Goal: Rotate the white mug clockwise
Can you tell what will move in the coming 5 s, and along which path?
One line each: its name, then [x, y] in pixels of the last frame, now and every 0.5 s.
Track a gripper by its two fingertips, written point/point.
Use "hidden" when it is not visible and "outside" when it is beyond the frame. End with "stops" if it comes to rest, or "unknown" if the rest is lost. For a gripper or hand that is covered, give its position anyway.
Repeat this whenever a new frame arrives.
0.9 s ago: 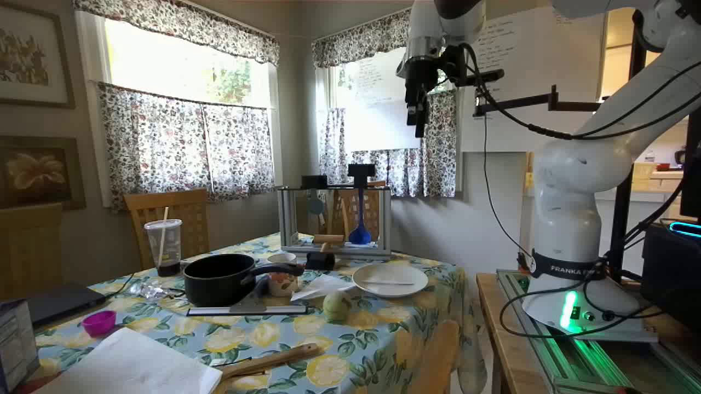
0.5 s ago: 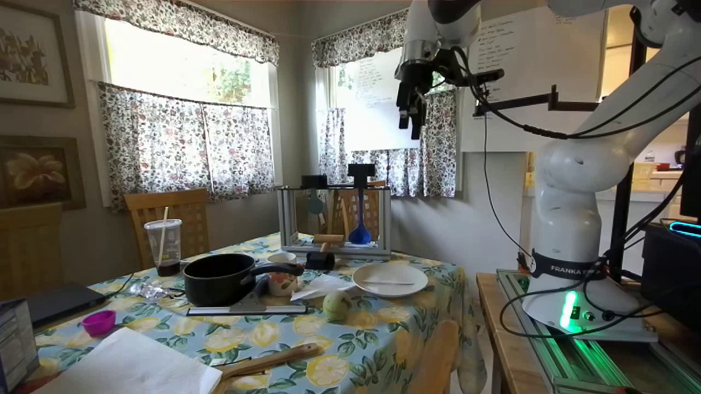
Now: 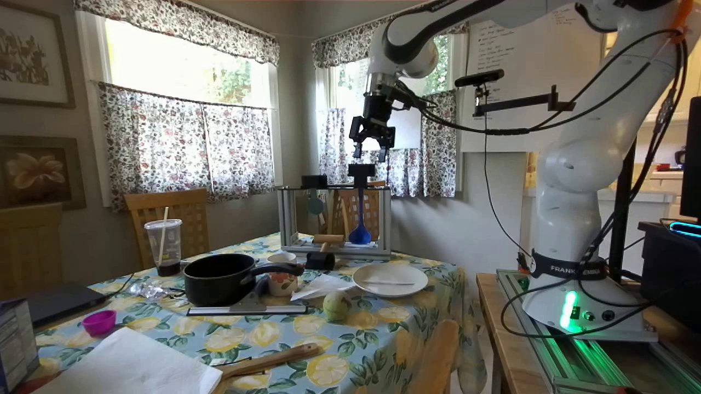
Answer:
gripper: [381, 162]/[359, 158] [352, 175]/[327, 173] [331, 188]/[304, 186] [326, 197]/[298, 195] [328, 204]/[300, 203] [316, 222]/[289, 222] [306, 237]/[278, 238] [304, 240]/[276, 241] [304, 244]/[276, 245] [299, 250]/[271, 252] [294, 254]/[269, 257]

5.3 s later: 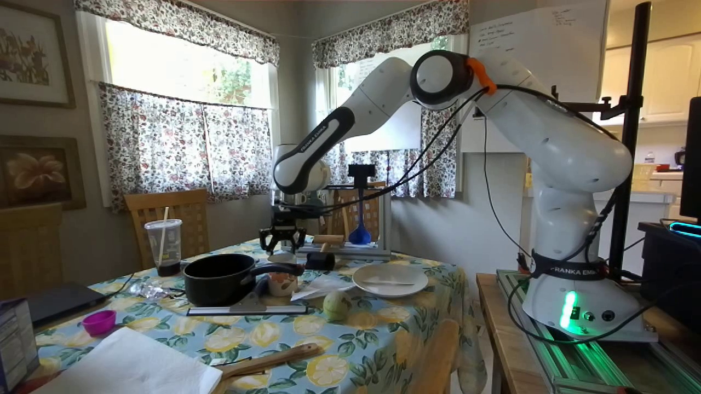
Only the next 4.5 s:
white mug with orange pattern: [283, 275] [283, 275] [284, 275] [287, 275] [290, 275] [294, 274] [298, 274] stops
gripper: [293, 259]/[272, 262] [292, 260]/[276, 262] [295, 260]/[277, 262] [298, 259]/[281, 260] [308, 258]/[291, 259] [316, 258]/[298, 258] [326, 259]/[308, 258] [334, 258]/[312, 257] [337, 242]/[311, 239] [339, 219]/[310, 218]

